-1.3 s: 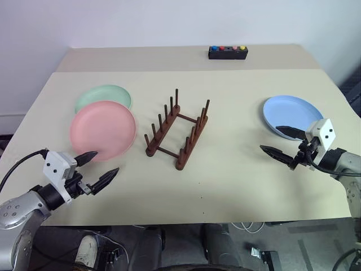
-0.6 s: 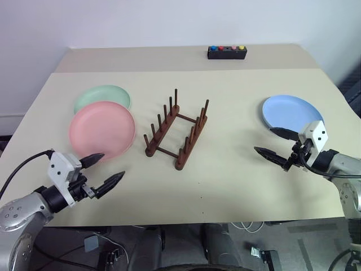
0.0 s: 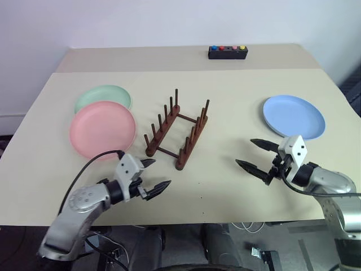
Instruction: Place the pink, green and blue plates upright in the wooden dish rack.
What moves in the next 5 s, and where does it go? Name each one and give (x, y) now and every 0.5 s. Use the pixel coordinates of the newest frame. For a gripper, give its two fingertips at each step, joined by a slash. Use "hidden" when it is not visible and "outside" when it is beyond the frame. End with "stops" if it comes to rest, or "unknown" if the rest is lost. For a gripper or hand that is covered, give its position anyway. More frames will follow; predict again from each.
wooden dish rack: (177, 133) (181, 131) (186, 130) (191, 129) (216, 134) (227, 135) (226, 131) (230, 139) stops
left gripper: (156, 160)/(171, 181) (164, 160)/(176, 175) (172, 159)/(181, 170) (179, 158)/(184, 165) (187, 154)/(190, 164) (196, 152)/(197, 162) (196, 149)/(197, 158) (197, 154)/(197, 164) (198, 146)/(198, 165) (194, 159)/(195, 170) (194, 168)/(196, 171)
right gripper: (250, 139)/(235, 160) (248, 141)/(233, 161) (246, 142)/(230, 161) (245, 142)/(228, 161) (256, 148)/(239, 167) (259, 160)/(242, 179) (260, 158)/(241, 177) (260, 158)/(241, 177) (261, 161)/(243, 180) (263, 168)/(254, 177) (264, 170)/(262, 172)

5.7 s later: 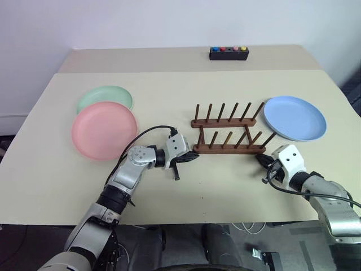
pink plate: (104, 130) (104, 130) (104, 130) (104, 130) (104, 130) (104, 130) (104, 130) (107, 129) (124, 85) (172, 54) (181, 53)
left gripper: (198, 154)/(200, 156) (197, 147)/(199, 150) (191, 147)/(193, 149) (155, 143)/(164, 160) (127, 137)/(143, 154) (92, 126)/(108, 136) (86, 130)/(89, 136) (82, 126)/(81, 130) (90, 71)/(92, 74) (133, 37)/(136, 39) (143, 34)/(146, 35)
right gripper: (257, 154)/(256, 156) (255, 148)/(253, 150) (253, 156)/(252, 158) (241, 161)/(236, 169) (228, 153)/(216, 173) (220, 144)/(208, 169) (215, 137)/(205, 165) (215, 133)/(205, 162) (198, 111)/(192, 145) (181, 93)/(179, 121) (182, 98)/(184, 105)

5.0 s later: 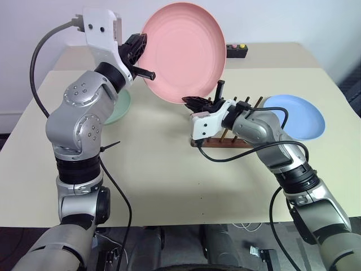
pink plate: (182, 53) (197, 44) (244, 44) (269, 71) (270, 85) (271, 89) (271, 90) (271, 101) (270, 107) stops
left gripper: (144, 33)/(147, 35) (110, 11)/(138, 12) (105, 56)/(133, 65) (151, 125)/(168, 139) (161, 136)/(177, 152) (163, 136)/(178, 153) (164, 138)/(179, 154) (164, 138)/(179, 154) (142, 130)/(157, 141) (79, 107)/(92, 101) (82, 105)/(91, 102)
right gripper: (182, 98)/(184, 104) (192, 89)/(193, 94) (238, 79)/(235, 82) (274, 88)/(268, 91) (279, 95)/(273, 98) (283, 94)/(277, 96) (287, 90)/(280, 92) (303, 78)/(290, 82) (297, 70)/(279, 83) (198, 98)/(190, 130) (196, 100)/(188, 132)

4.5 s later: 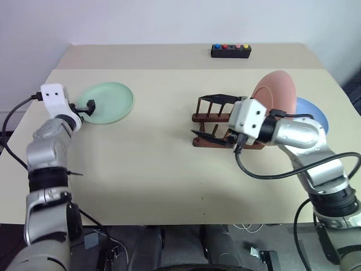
green plate: (105, 103) (109, 104) (113, 104) (122, 100) (138, 71) (168, 50) (174, 56) (174, 57) (196, 24) (233, 56) (242, 78)
left gripper: (79, 107)/(92, 101) (82, 105)/(91, 102) (85, 102)/(89, 104) (92, 94)/(95, 97) (101, 65)/(104, 67) (126, 38)/(129, 40) (135, 41)/(138, 42) (104, 28)/(132, 15) (102, 73)/(128, 73) (148, 116)/(166, 129) (165, 132)/(182, 149)
right gripper: (199, 98)/(191, 130) (196, 100)/(188, 132) (194, 103)/(185, 134) (193, 104)/(184, 135) (188, 100)/(181, 130) (172, 89)/(171, 116) (175, 95)/(178, 102) (176, 96)/(179, 102) (199, 66)/(191, 72) (236, 78)/(228, 81) (247, 89)/(240, 91)

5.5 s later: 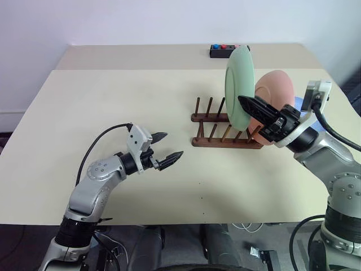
green plate: (240, 88) (241, 102) (241, 105) stops
blue plate: (295, 118) (295, 118) (295, 118) (295, 118) (295, 118) (295, 118) (307, 116) (360, 24) (243, 2) (205, 60) (214, 85)
left gripper: (168, 133)/(184, 151) (168, 134)/(184, 152) (169, 134)/(184, 152) (171, 137)/(186, 157) (174, 142)/(187, 164) (182, 148)/(193, 174) (182, 147)/(193, 174) (179, 148)/(189, 173) (172, 140)/(184, 163) stops
right gripper: (245, 95)/(237, 97) (250, 96)/(236, 100) (253, 91)/(237, 101) (283, 100)/(262, 117) (330, 117)/(305, 142) (295, 125)/(279, 146) (293, 137)/(290, 141) (345, 56)/(342, 62) (240, 26)/(227, 32) (212, 82)/(202, 85) (218, 97)/(212, 99)

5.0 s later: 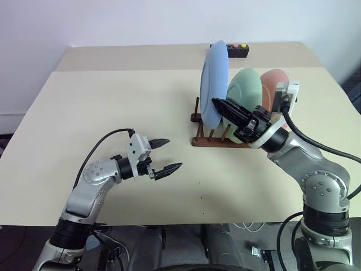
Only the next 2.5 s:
blue plate: (214, 85) (212, 94) (210, 104) stops
left gripper: (170, 141)/(183, 163) (171, 141)/(183, 163) (171, 141)/(183, 164) (168, 140)/(180, 162) (158, 138)/(171, 158) (150, 138)/(164, 156)
right gripper: (218, 97)/(212, 99) (222, 89)/(211, 96) (225, 77)/(210, 90) (267, 93)/(249, 112) (310, 140)/(292, 155) (297, 147)/(281, 161)

